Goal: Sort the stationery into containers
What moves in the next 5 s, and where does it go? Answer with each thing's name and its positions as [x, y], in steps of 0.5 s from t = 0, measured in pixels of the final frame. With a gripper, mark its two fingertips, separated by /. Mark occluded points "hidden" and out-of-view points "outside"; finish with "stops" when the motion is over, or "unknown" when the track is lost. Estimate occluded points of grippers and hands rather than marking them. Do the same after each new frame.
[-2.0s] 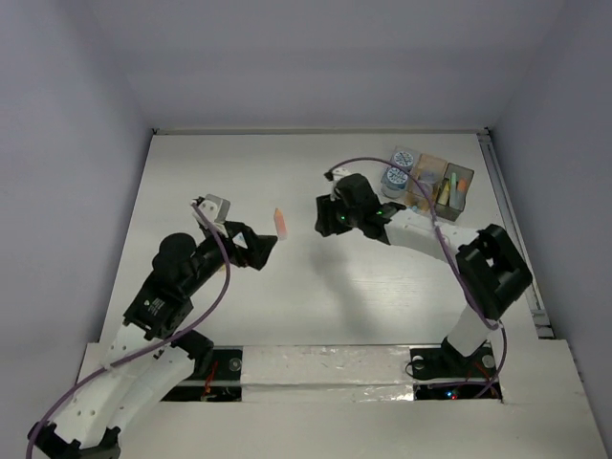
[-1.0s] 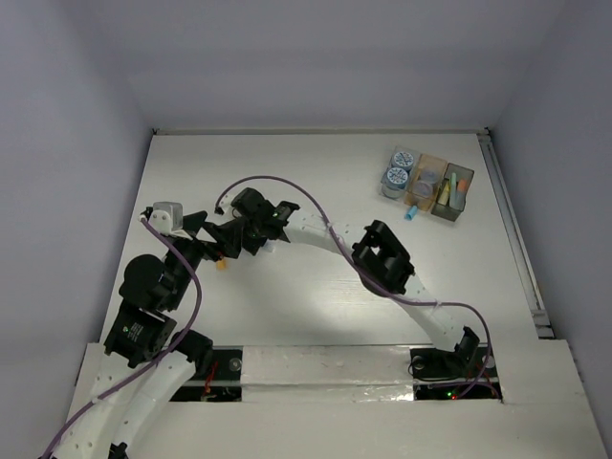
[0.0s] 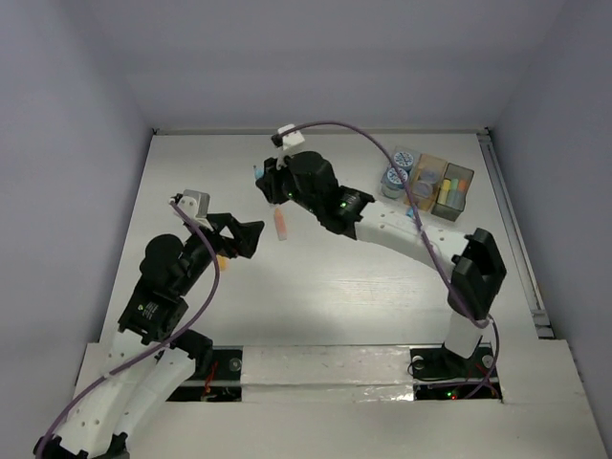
blue highlighter: [264, 186] [261, 195] [258, 204] [257, 211] [260, 213] [260, 214] [255, 213] [260, 219] stops
robot's left gripper: [232, 213]/[262, 220] [249, 219]/[272, 225] [258, 219]/[270, 223] [260, 219]/[266, 221] [262, 220]/[268, 222] [262, 220]/[265, 221] [261, 222]/[264, 223] [266, 228]/[269, 229] stops
robot's right gripper: [258, 181]/[263, 178] [264, 189]/[270, 188] [254, 195]/[259, 193] [250, 207]/[255, 205] [252, 210]/[257, 208] [259, 211]/[270, 206] [376, 199]/[395, 204] [407, 214]/[423, 222] [408, 213]/[420, 220] [410, 210]/[415, 213] [366, 238]/[371, 238]

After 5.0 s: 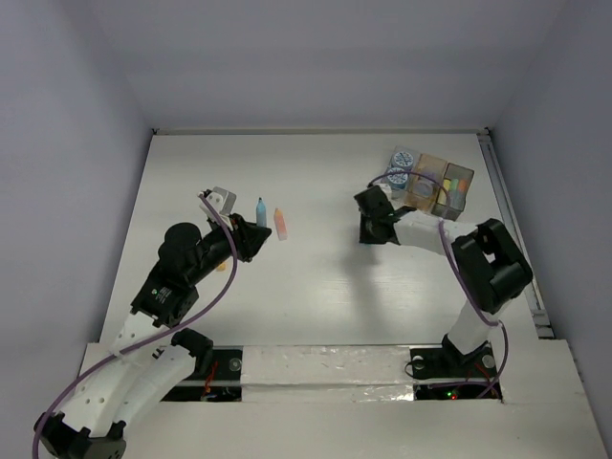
blue highlighter: [261, 218] [261, 218] [261, 218] [261, 218] [275, 222] [291, 227] [295, 228] stops
blue highlighter cap: hidden hidden [359, 237] [359, 237] [344, 218] [316, 172] [298, 183] [296, 186] [292, 193] [292, 198] [293, 204]
robot's left gripper: [266, 227]/[269, 228] [266, 227]/[269, 228] [265, 226]/[269, 228] [265, 226]/[268, 228] [280, 229]/[283, 230] [299, 233]/[300, 235] [304, 235]/[305, 237] stops
robot's right gripper: [365, 238]/[371, 238] [354, 247]/[373, 245] [355, 240]/[371, 238] [356, 235]/[361, 233] [337, 215]/[342, 214] [313, 162]/[313, 160] [296, 173]/[294, 172] [294, 177]/[291, 175] [288, 185]/[286, 183] [288, 192]/[286, 191] [289, 200]/[286, 199]

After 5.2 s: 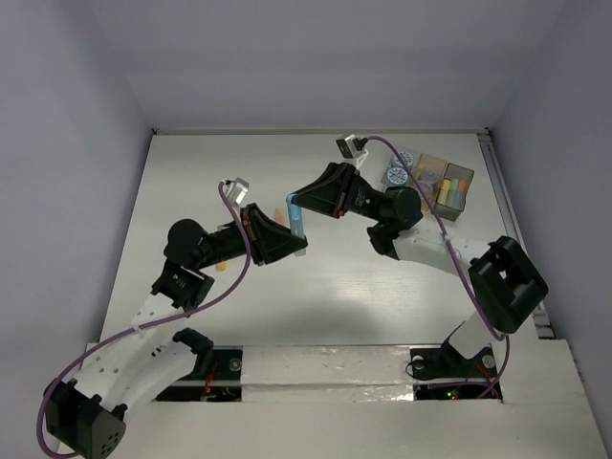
blue highlighter: [297, 230] [300, 234] [302, 235] [303, 234] [315, 227] [400, 179] [451, 188] [450, 192] stops
blue highlighter cap: [294, 206] [301, 209] [304, 212] [311, 211] [325, 207] [408, 164] [455, 175] [454, 180] stops
robot's left gripper: [305, 236]/[306, 238] [306, 239]/[307, 242] [309, 243]/[310, 244] [311, 238]/[312, 240] [296, 228]/[306, 242] [275, 232]/[296, 252] [270, 234]/[294, 254] [266, 231]/[293, 251] [250, 223]/[280, 236] [233, 217]/[266, 224] [232, 217]/[265, 223]
robot's right gripper: [290, 203]/[286, 202] [297, 209]/[295, 206] [297, 215]/[297, 212] [306, 213]/[306, 210] [314, 203]/[316, 203] [421, 151]/[426, 153] [466, 158]/[471, 160] [453, 168]/[470, 174] [346, 169]/[367, 167] [277, 214]/[296, 208] [274, 221]/[282, 218]

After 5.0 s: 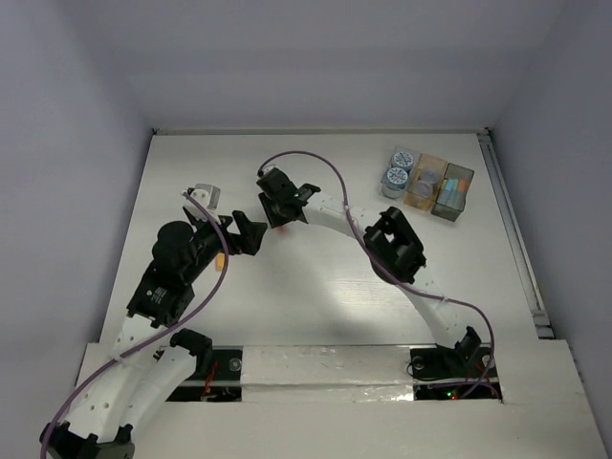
orange highlighter: [279, 220] [286, 217] [267, 191] [252, 207] [251, 210] [239, 203] [223, 195] [212, 191] [215, 190] [218, 190] [221, 191]
robot's left gripper: [232, 217]/[265, 223] [238, 219]/[269, 225] [245, 219]/[270, 224] [253, 220]/[265, 223] [256, 220]/[258, 221] [247, 218]/[250, 218] [222, 198]/[226, 198] [222, 199]/[226, 199] [224, 198]/[228, 198] [228, 199]/[232, 199] [231, 200]/[234, 200]
robot's right gripper: [274, 221]/[282, 218] [281, 216]/[286, 214] [260, 183]/[265, 181] [248, 204]/[253, 203] [244, 209]/[249, 207] [251, 209]/[264, 203] [243, 252]/[252, 249] [214, 269]/[231, 259] [220, 260]/[224, 256] [287, 264]/[291, 259] [299, 264]/[315, 244]

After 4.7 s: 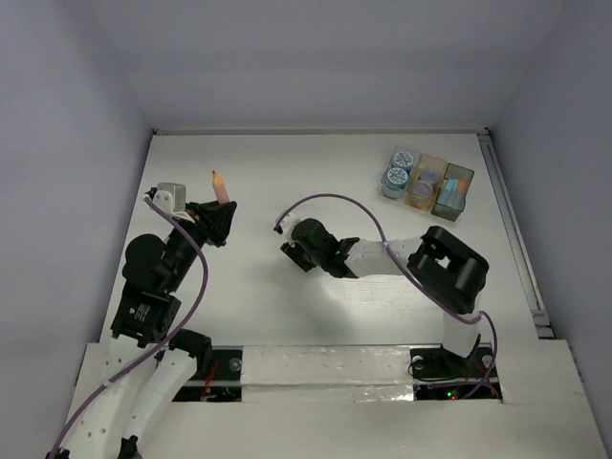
orange highlighter: [221, 191] [222, 191] [223, 193] [223, 193] [223, 193] [223, 193] [223, 193] [223, 193] [227, 196] [236, 202] [246, 209]
robot's left gripper: [230, 199]/[234, 200] [231, 200]/[235, 200] [232, 201]/[236, 202] [232, 201]/[236, 202] [232, 201]/[236, 202] [232, 202]/[236, 202] [232, 202]/[236, 202] [233, 202]/[236, 202] [233, 202]/[237, 202] [237, 203]/[240, 204] [262, 229]/[265, 230]
robot's right gripper: [297, 257]/[305, 247] [293, 263]/[310, 247] [285, 282]/[302, 271] [291, 266]/[311, 259] [290, 250]/[311, 243] [290, 258]/[313, 250] [280, 254]/[304, 246] [280, 247]/[302, 239] [285, 240]/[300, 234] [291, 234]/[296, 232] [291, 186]/[296, 185]

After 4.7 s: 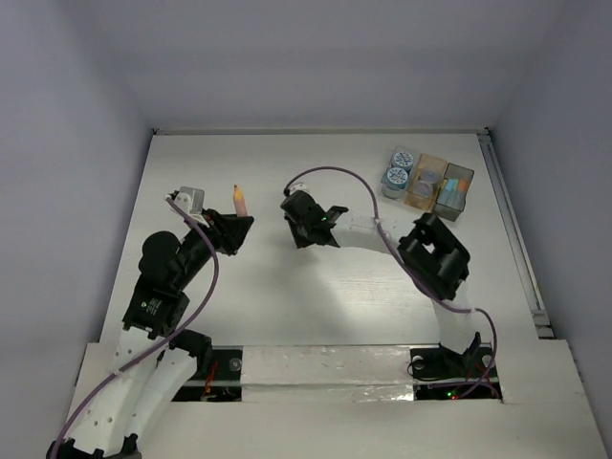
orange highlighter: [240, 205] [249, 213] [259, 221] [259, 222] [256, 221] [253, 221] [254, 223] [260, 224] [266, 228] [267, 231] [264, 235]
orange highlighter cap: hidden hidden [254, 189] [255, 187] [252, 194] [250, 201] [251, 204] [259, 205] [268, 210] [269, 211] [268, 215]
robot's left gripper: [248, 215]/[251, 215] [267, 232]/[270, 233] [267, 234]/[270, 234] [265, 232]/[268, 233] [263, 232]/[266, 232] [258, 232]/[261, 232] [257, 235]/[260, 236] [263, 231]/[266, 232] [271, 239]/[274, 240] [269, 237]/[272, 238] [265, 239]/[268, 240]
robot's right gripper: [299, 237]/[304, 235] [278, 164]/[283, 164] [249, 185]/[254, 184] [251, 183]/[257, 182] [247, 190]/[252, 189] [242, 200]/[247, 198] [245, 207]/[251, 206] [250, 205]/[255, 203] [263, 215]/[267, 214] stops

